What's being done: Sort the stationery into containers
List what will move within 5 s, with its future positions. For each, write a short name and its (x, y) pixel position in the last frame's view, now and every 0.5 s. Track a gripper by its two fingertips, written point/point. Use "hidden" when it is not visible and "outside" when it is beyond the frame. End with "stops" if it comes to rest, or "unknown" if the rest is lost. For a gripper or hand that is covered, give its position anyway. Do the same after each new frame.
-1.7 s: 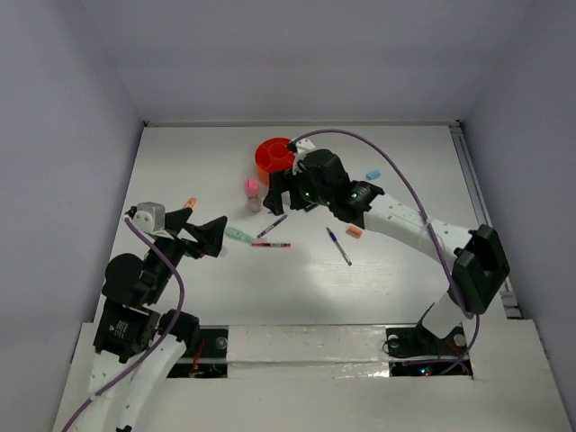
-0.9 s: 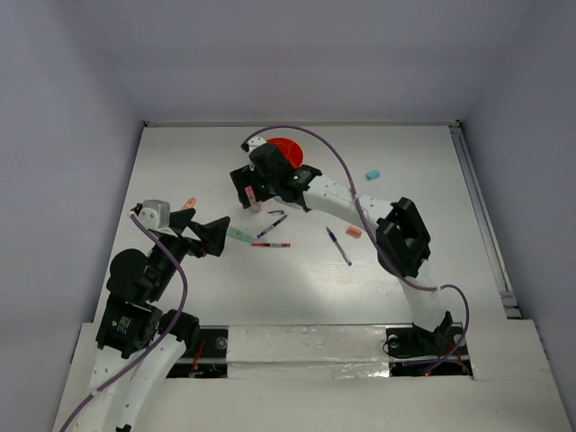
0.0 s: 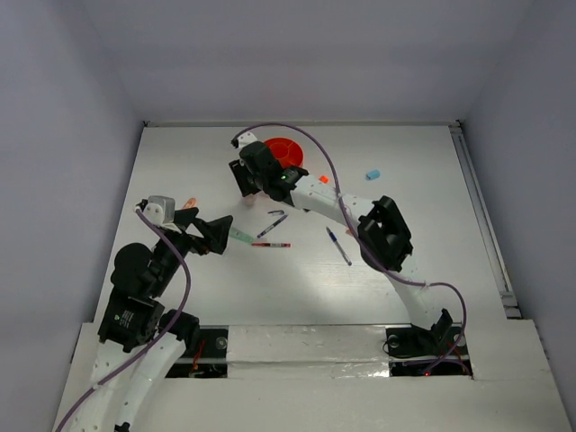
pink-capped bottle: (250, 191) hidden hidden hidden (280, 144) (280, 146) stops
pale green highlighter: (237, 234) (237, 234) (237, 234) (237, 234) (237, 234) (237, 234) (237, 234) (237, 234) (237, 234) (237, 234) (234, 216)
robot's left gripper: (199, 207)/(232, 215) (197, 207)/(230, 211) (196, 206)/(229, 209) (196, 205)/(229, 208) (196, 205)/(229, 209) (196, 204)/(229, 208) (191, 204)/(224, 207) (168, 212)/(202, 203) stops
robot's right gripper: (240, 182)/(252, 176) (256, 112)/(271, 107) (274, 122)/(288, 117) (274, 129)/(287, 124) (275, 134)/(288, 128) (269, 137)/(290, 128) (258, 165)/(259, 164) (231, 230)/(242, 211) (237, 240)/(246, 224) (242, 241)/(248, 232) (243, 233)/(246, 229)

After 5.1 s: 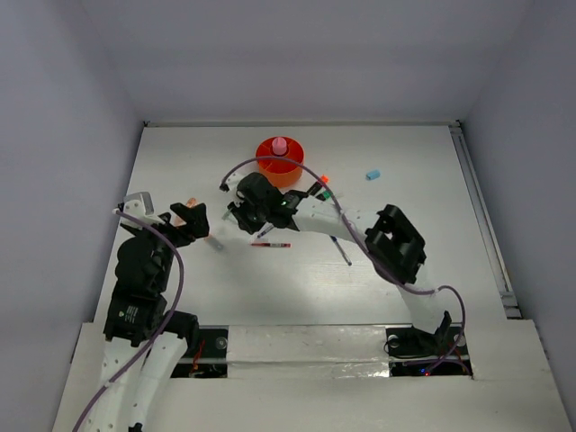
pale green highlighter: (233, 212) (247, 210) (260, 208) (268, 207) (266, 207) (266, 208) (268, 210) (273, 211) (279, 212) stops
robot's left gripper: (170, 212)/(204, 203) (219, 210)/(237, 206) (250, 212)/(260, 215) (260, 212)/(271, 217) (264, 214)/(269, 216) (265, 212)/(269, 214) (268, 216)/(272, 218) (277, 227)/(279, 229) stops
robot's right gripper: (240, 226)/(244, 222) (264, 220)/(269, 216) (280, 216)/(284, 213) (278, 223)/(282, 219) (278, 222)/(283, 219) (278, 223)/(282, 220) (283, 221)/(287, 218) (284, 189)/(290, 186) (282, 169)/(282, 169) (270, 181)/(290, 170) (269, 193)/(283, 186)

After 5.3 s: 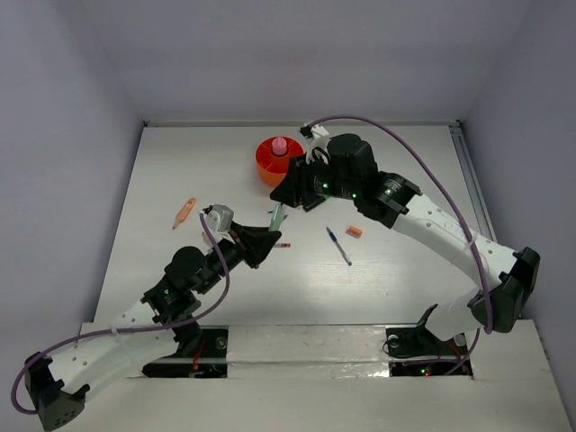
pale green highlighter: (277, 214) (277, 214) (277, 212) (275, 208) (276, 209) (278, 208) (280, 208) (286, 212) (289, 218) (293, 218) (303, 199)
robot's left gripper: (276, 229)/(279, 230) (278, 228)/(280, 230) (279, 225)/(282, 227) (277, 218)/(280, 219) (279, 219)/(281, 220) (280, 219)/(283, 221) (282, 215)/(285, 216) (286, 216)/(289, 217) (291, 227)/(295, 229) (292, 229)/(295, 230) (272, 209)/(290, 219)
robot's right gripper: (270, 195)/(277, 191) (268, 195)/(274, 192) (265, 205)/(273, 201) (262, 208)/(284, 196) (265, 196)/(283, 189) (270, 191)/(275, 189) (271, 192)/(276, 190) (277, 194)/(282, 192) (280, 209)/(285, 207) (280, 207)/(286, 206) (300, 169)/(305, 169)

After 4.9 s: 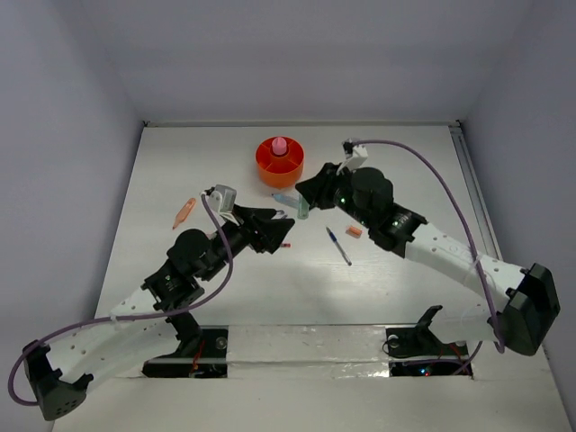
pale green highlighter: (303, 203) (301, 179) (298, 155) (296, 142) (295, 148) (294, 156) stops
robot's left gripper: (276, 210)/(292, 218) (248, 213)/(274, 226) (214, 216)/(245, 224) (210, 217)/(243, 222) (207, 218)/(241, 218) (214, 217)/(244, 210) (185, 206)/(203, 193) (188, 191)/(206, 186) (172, 213)/(196, 209) (178, 212)/(195, 210) (177, 212)/(192, 208)
robot's right gripper: (297, 183)/(302, 183) (297, 147)/(302, 148) (295, 117)/(300, 117) (293, 122)/(299, 122) (291, 128)/(301, 128) (300, 124)/(308, 124) (312, 128)/(320, 126) (306, 142)/(324, 134) (303, 148)/(321, 139) (302, 150)/(319, 141) (303, 150)/(317, 142)

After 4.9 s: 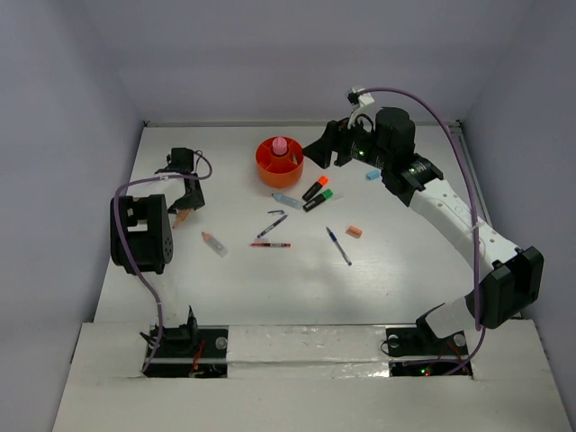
pale orange highlighter: (184, 212) (184, 212) (184, 214) (187, 211) (230, 206) (258, 211) (269, 212) (272, 212) (284, 199) (291, 200) (294, 201)
robot's left gripper: (177, 212)/(193, 209) (178, 214)/(194, 208) (181, 214)/(190, 210) (186, 213)/(191, 210) (231, 193)/(237, 192) (260, 208)/(266, 208) (269, 202)/(275, 202) (271, 204)/(277, 204) (259, 202)/(280, 203) (258, 203)/(274, 203) (275, 205)/(291, 206)
robot's right gripper: (302, 149)/(318, 142) (295, 151)/(309, 144) (276, 165)/(289, 157) (269, 173)/(281, 164) (264, 173)/(281, 165) (266, 170)/(281, 168) (264, 189)/(274, 189) (267, 189)/(269, 189) (277, 178)/(280, 178) (289, 176)/(291, 176) (290, 179)/(292, 179)

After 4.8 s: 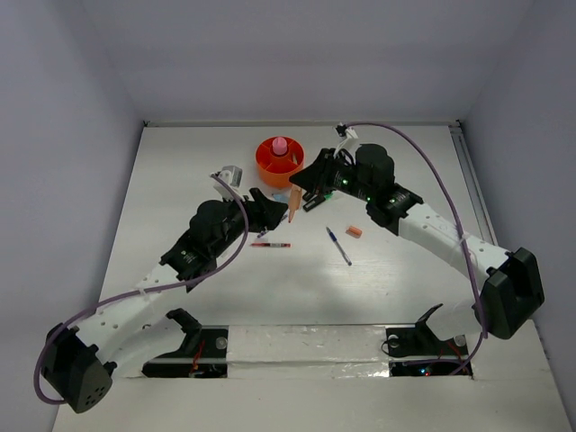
robot's left gripper: (269, 204)/(286, 205) (277, 202)/(294, 203) (289, 202)/(311, 205) (274, 194)/(300, 195) (279, 198)/(304, 200) (278, 199)/(302, 201) (274, 199)/(297, 201) (276, 202)/(300, 204) (268, 192)/(299, 197) (266, 207)/(287, 218) (277, 211)/(296, 232)
robot's right gripper: (289, 178)/(292, 177) (289, 182)/(292, 182) (289, 184)/(292, 184) (291, 184)/(294, 183) (294, 184)/(296, 183) (295, 184)/(297, 184) (295, 184)/(298, 184) (295, 186)/(297, 185) (295, 188)/(297, 188) (290, 175)/(292, 175) (286, 177)/(287, 176)

